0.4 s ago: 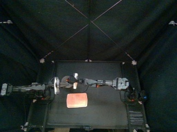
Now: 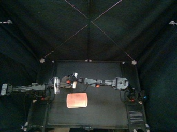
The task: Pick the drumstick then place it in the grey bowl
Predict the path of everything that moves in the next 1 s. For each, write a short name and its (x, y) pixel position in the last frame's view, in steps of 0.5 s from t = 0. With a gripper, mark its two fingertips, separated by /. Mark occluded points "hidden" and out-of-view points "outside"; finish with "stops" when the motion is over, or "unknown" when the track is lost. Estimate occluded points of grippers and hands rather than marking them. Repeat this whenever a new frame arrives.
right gripper: (64, 77)/(63, 83) (76, 76)/(75, 81) (87, 77)/(86, 82)

